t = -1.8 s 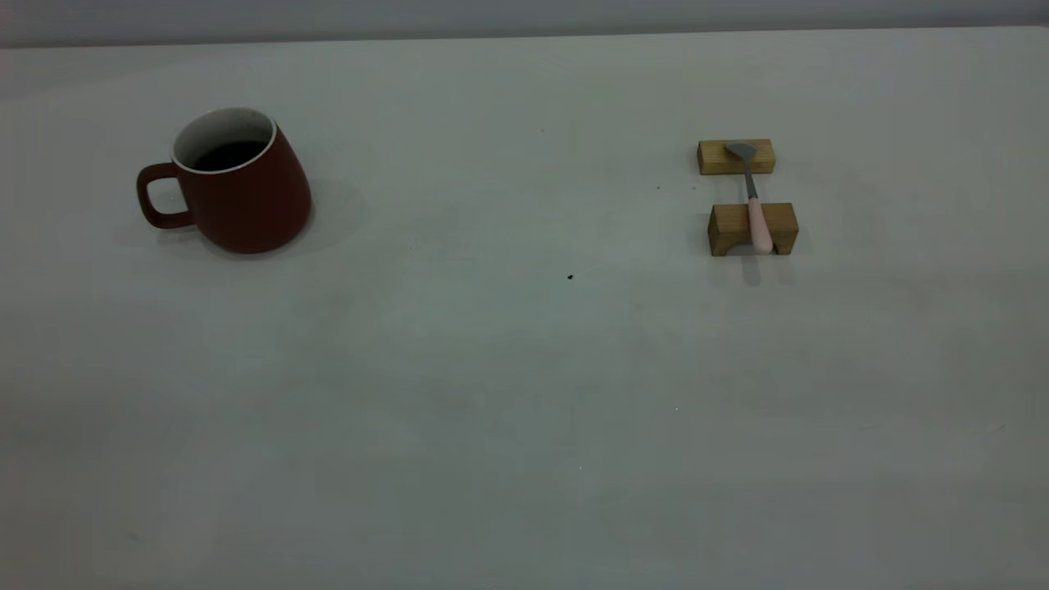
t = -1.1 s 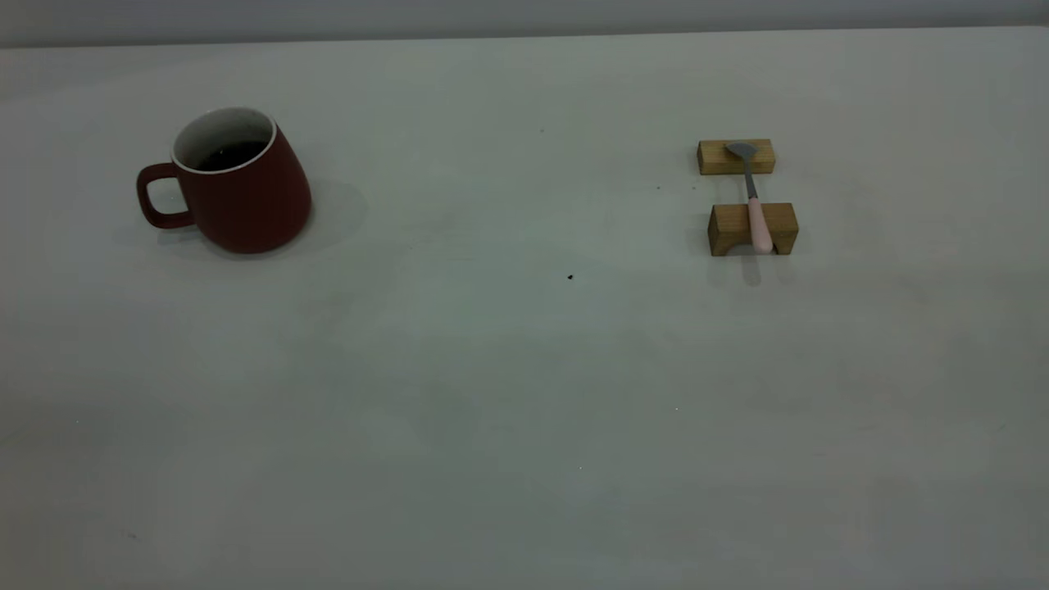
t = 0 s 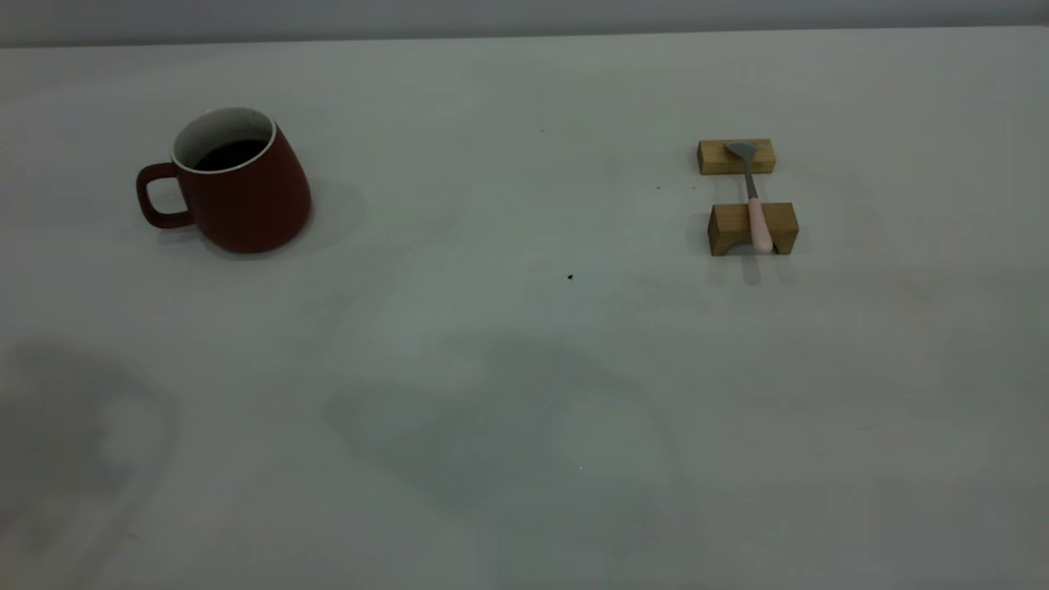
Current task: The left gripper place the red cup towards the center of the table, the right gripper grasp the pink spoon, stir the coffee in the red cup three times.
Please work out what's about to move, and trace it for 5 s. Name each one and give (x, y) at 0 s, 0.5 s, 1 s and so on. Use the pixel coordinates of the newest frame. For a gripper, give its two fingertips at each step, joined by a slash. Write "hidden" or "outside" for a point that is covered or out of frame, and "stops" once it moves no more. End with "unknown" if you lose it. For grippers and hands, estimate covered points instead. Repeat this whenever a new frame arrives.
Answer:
red cup with coffee: (233, 182) (233, 182) (233, 182) (233, 182) (234, 182) (289, 191) (381, 205) (459, 205) (503, 201) (513, 202) (513, 202)
robot's left gripper: outside (42, 75)/(86, 121) (121, 109)/(142, 162) (158, 141)/(168, 191) (168, 170)/(171, 198) (202, 180)/(204, 197) (318, 194)/(320, 212) (398, 196)/(399, 215) (453, 191)/(454, 210) (452, 188)/(455, 225) outside

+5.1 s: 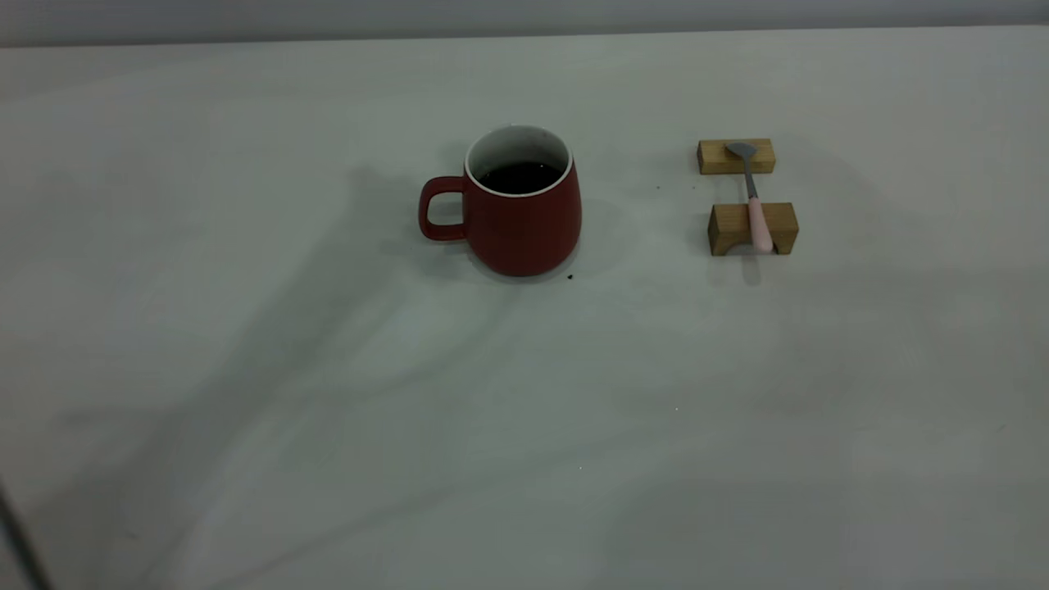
robot's right gripper: outside outside outside outside outside outside outside outside (988, 58)/outside (752, 198)/(829, 187) (695, 230)/(766, 220)

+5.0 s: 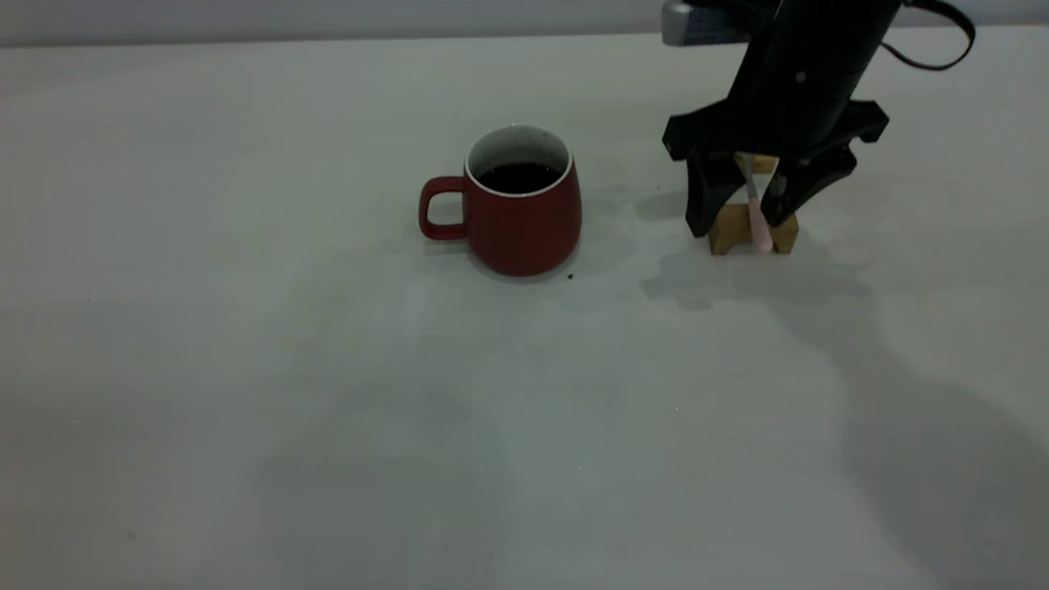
pink-handled spoon: (752, 198) (754, 198) (764, 198) (731, 80) hidden (492, 27) (478, 99) (481, 124) (501, 134) (538, 138) (531, 134)
robot's right gripper: (695, 229)/(766, 219) (725, 248)/(796, 236) (752, 250)/(786, 243) (752, 147)/(770, 147) outside outside (450, 48)/(446, 62) (481, 69)/(478, 82) (459, 62)/(456, 76) (504, 89)/(501, 100) (485, 67)/(484, 82)

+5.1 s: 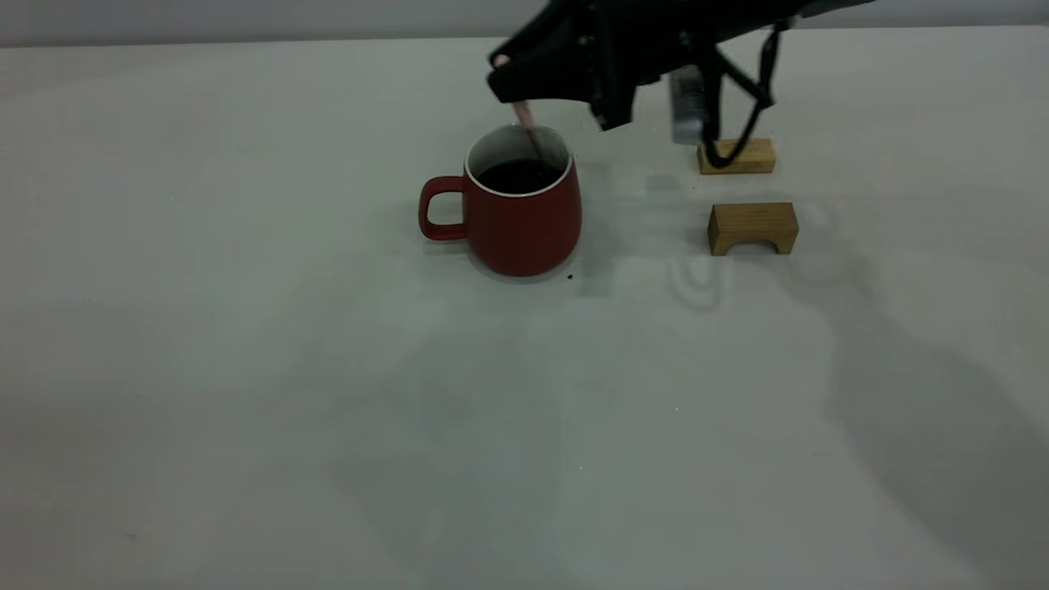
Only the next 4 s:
pink-handled spoon: (529, 133) (479, 112) (493, 139) (507, 167) (513, 197) stops
robot's right gripper: (500, 74)/(499, 87) (458, 44)/(452, 53) (462, 74)/(461, 90) (468, 70)/(473, 128) outside outside outside outside outside

